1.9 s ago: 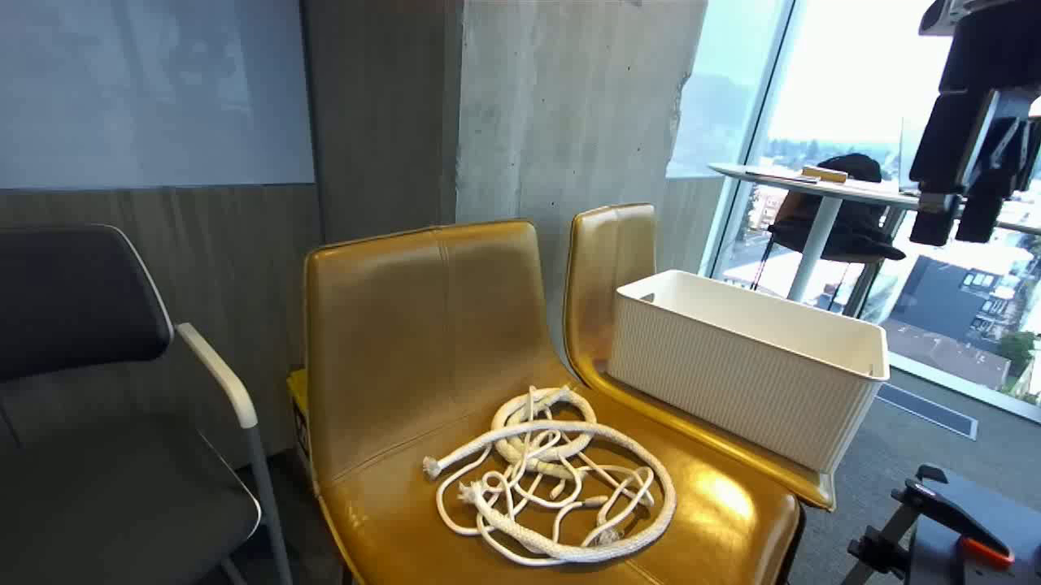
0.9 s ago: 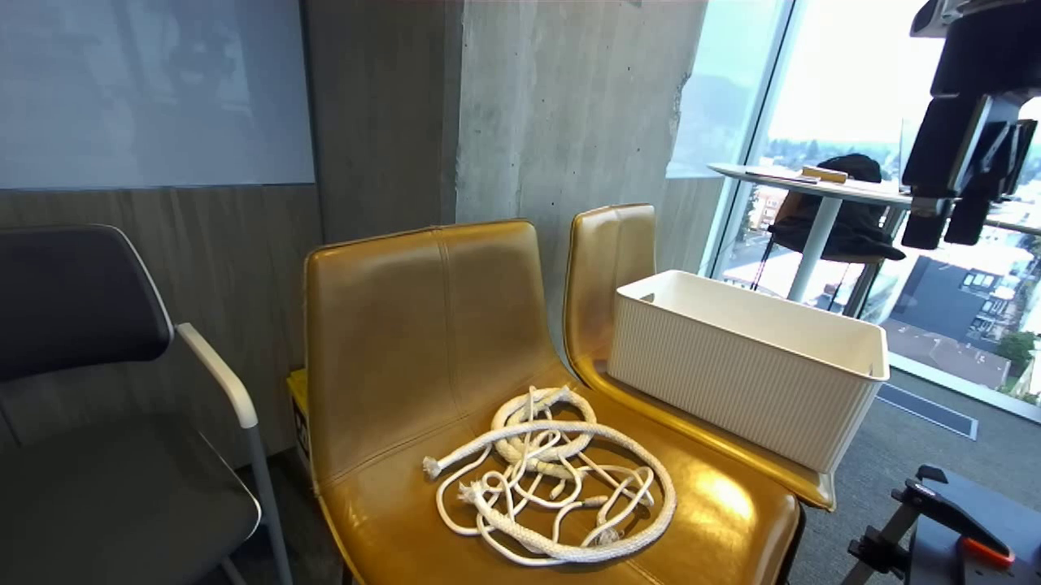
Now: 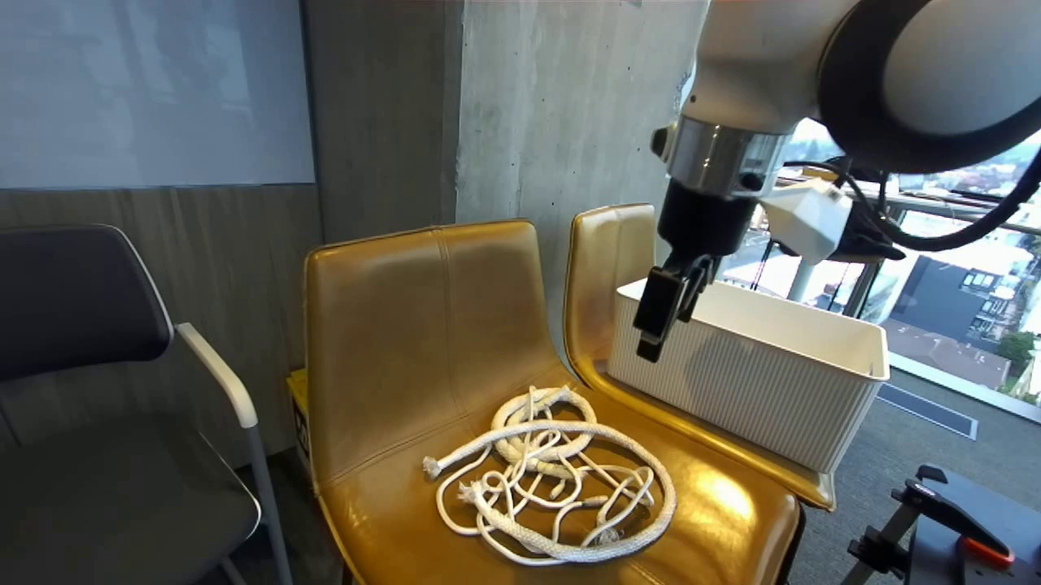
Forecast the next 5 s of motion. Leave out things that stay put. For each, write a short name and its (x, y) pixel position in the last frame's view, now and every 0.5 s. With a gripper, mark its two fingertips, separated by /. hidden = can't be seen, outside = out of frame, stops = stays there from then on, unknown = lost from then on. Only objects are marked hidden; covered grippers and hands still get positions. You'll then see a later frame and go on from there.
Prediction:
bundle of white ropes: (555, 478) (555, 478) (555, 479) (555, 483) (559, 497) (580, 505) (612, 463) (647, 338) (711, 193) (776, 115) (798, 107)
gripper: (681, 318)/(651, 354) (570, 355)/(546, 398) (535, 401)/(520, 448) (529, 443)/(518, 495) (532, 466)/(524, 510) (558, 503)/(556, 517) (623, 435)/(623, 435) (664, 277)/(664, 277) (721, 96)/(721, 96) outside outside

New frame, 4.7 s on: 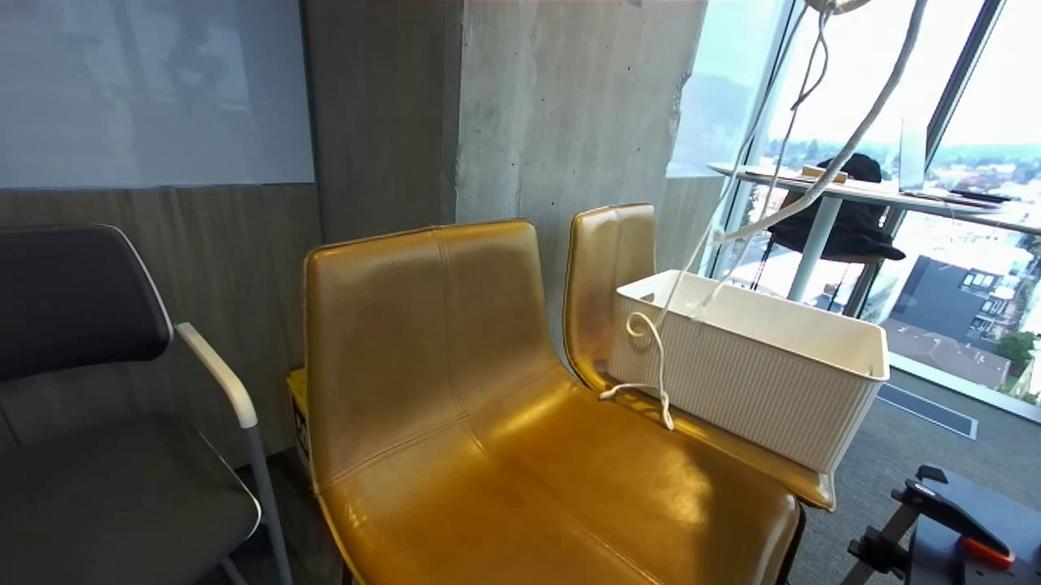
bundle of white ropes: (797, 98) (799, 112) (801, 127) (790, 147) (762, 192) (758, 247) (778, 289) (792, 302) (795, 286) (763, 319) (699, 370)
gripper: outside outside outside (812, 34)/(812, 34) (758, 106)/(758, 106) (770, 199)/(770, 199) (796, 261)/(796, 261) (812, 283)/(812, 283) (809, 252)/(809, 252) (793, 273)/(786, 279) (785, 245)/(764, 262)

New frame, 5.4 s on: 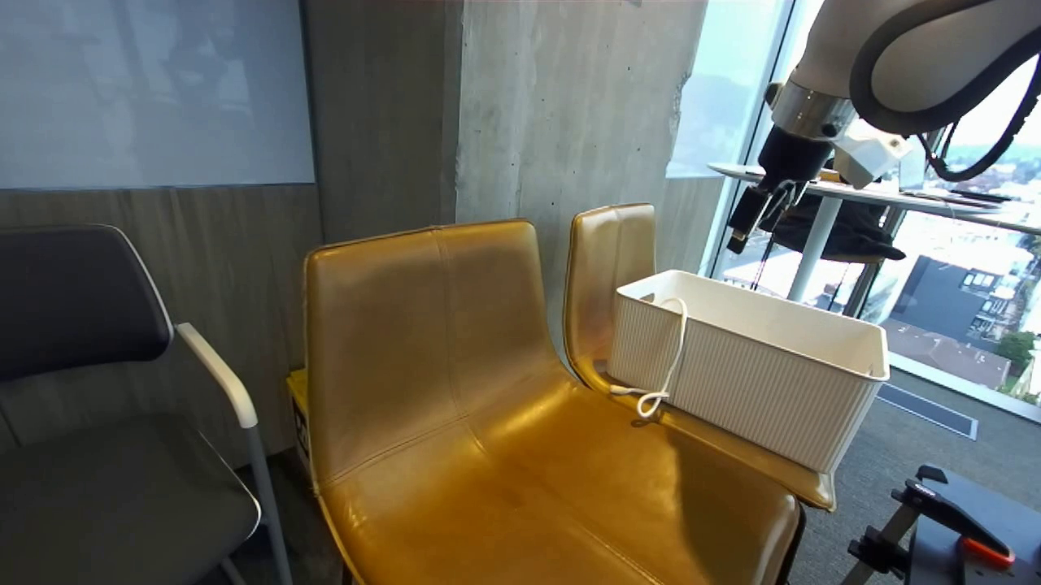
bundle of white ropes: (699, 370) (699, 370) (699, 370) (699, 370) (702, 372) (702, 371) (692, 373) (675, 379) stops
white ribbed plastic basket: (747, 366) (747, 366) (747, 366) (747, 366) (753, 366) (756, 366) (744, 370) (737, 385) stops
gripper: (763, 229)/(735, 250) (723, 269)/(691, 286) (696, 293)/(662, 308) (686, 296)/(654, 309) (677, 305)/(662, 310) (669, 306)/(666, 307) (654, 303)/(650, 305) (642, 308)/(639, 310) (653, 308)/(642, 316) (653, 311)/(642, 320) (653, 285)/(632, 301)

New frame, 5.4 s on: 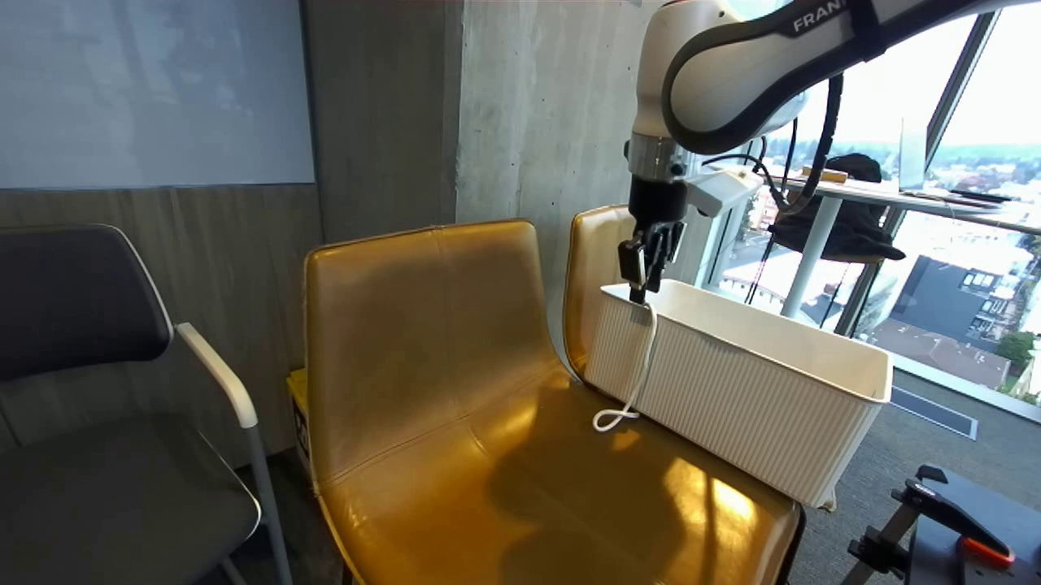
bundle of white ropes: (675, 382) (675, 382) (677, 380) (680, 363) (683, 315) (712, 274) (732, 240) (747, 234) (762, 228) (735, 270) (741, 308)
gripper: (652, 290)/(638, 301) (656, 299)/(639, 313) (653, 304)/(652, 304) (657, 295)/(656, 295) (711, 192)/(711, 192) (755, 139)/(755, 139) (770, 75)/(770, 75) (778, 79)/(777, 79) (797, 56)/(797, 56) (751, 149)/(751, 150) (778, 248)/(775, 253)

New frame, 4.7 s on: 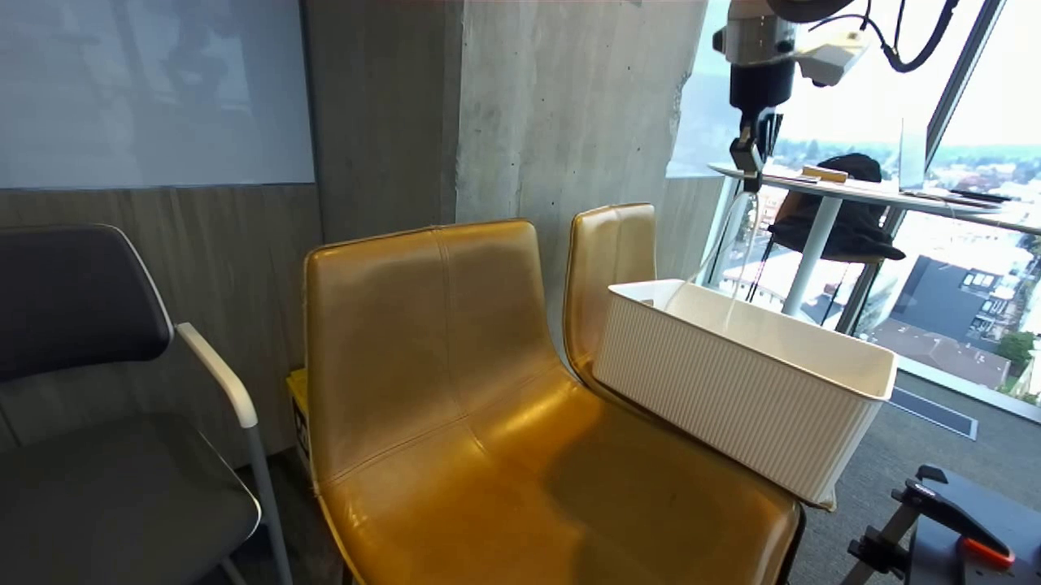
bundle of white ropes: (727, 286) (748, 320) hidden hidden hidden hidden hidden hidden hidden (765, 361) (752, 333)
gripper: (753, 187)/(752, 187) (782, 275)/(776, 286) (776, 306)/(764, 335) (770, 334)/(757, 363) (746, 351)/(737, 381) (737, 380)/(735, 412) (737, 385)/(739, 418) (764, 371)/(771, 405) (763, 371)/(766, 389) (755, 368)/(755, 369) (744, 321)/(744, 321)

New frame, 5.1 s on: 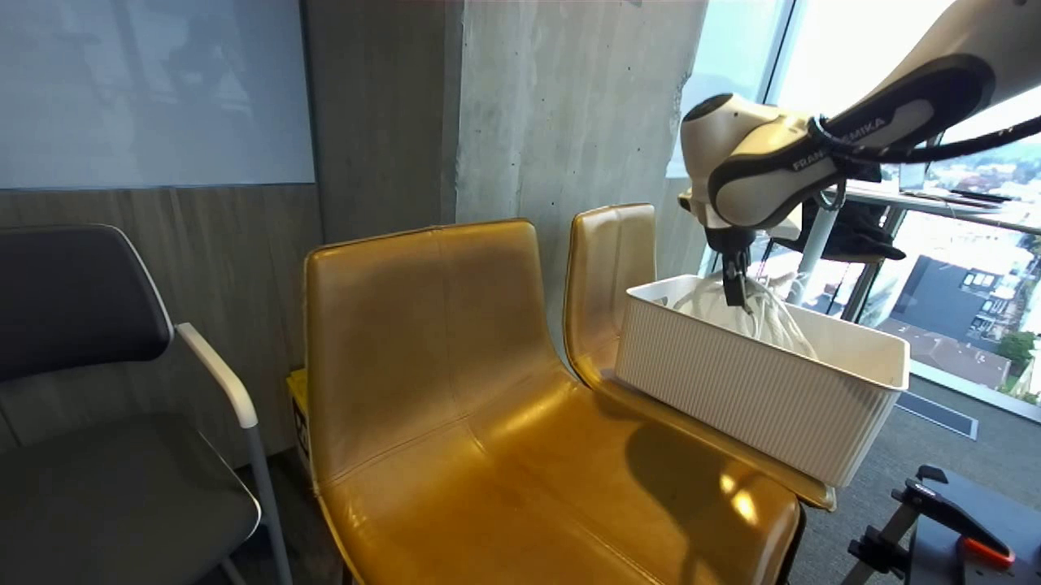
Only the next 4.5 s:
bundle of white ropes: (747, 322) (742, 220) (687, 168) (628, 120) (581, 86) (600, 149) (579, 213) (596, 308) (573, 460) (570, 456)
gripper: (743, 296)/(743, 296) (750, 185)/(750, 185) (721, 51)/(721, 51) outside outside (612, 92)/(612, 92) (590, 154)/(590, 154) (625, 196)/(623, 206) (684, 182)/(680, 206) (631, 163)/(612, 189)

